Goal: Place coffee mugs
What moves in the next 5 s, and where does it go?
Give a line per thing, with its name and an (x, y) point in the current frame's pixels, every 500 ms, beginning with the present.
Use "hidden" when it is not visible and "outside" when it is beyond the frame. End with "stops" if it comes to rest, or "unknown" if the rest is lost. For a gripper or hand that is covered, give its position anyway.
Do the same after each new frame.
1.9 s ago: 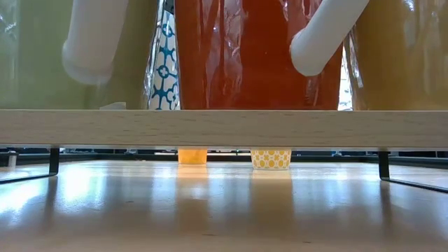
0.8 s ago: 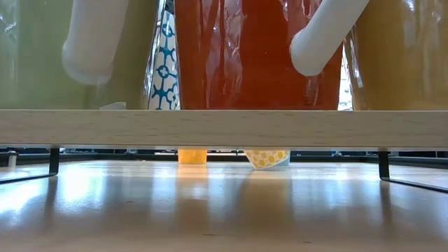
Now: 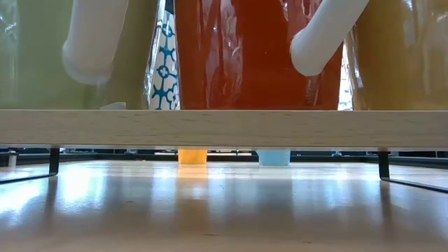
wooden shelf with black legs: (221, 133) (221, 133) (221, 133) (220, 133) (219, 133) (214, 133) (211, 133) stops
blue and white patterned mug: (175, 59) (175, 59) (175, 59) (174, 59) (171, 59) (165, 59) (162, 59) stops

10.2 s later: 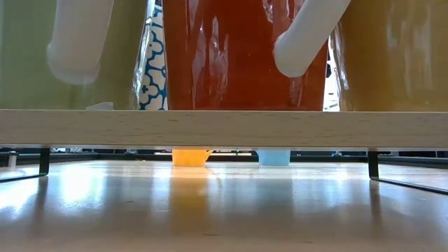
orange mug: (190, 149) (194, 149) (200, 148) (207, 148) (210, 148) (210, 148) (210, 148) (209, 148) (210, 148) (223, 148) hidden

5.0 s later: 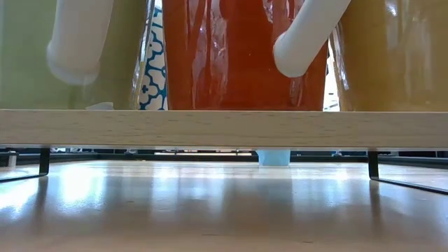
light blue mug: (274, 149) (274, 149) (274, 149) (274, 149) (274, 149) (274, 149) (274, 149) (274, 149) (274, 149) (277, 148) (283, 148)

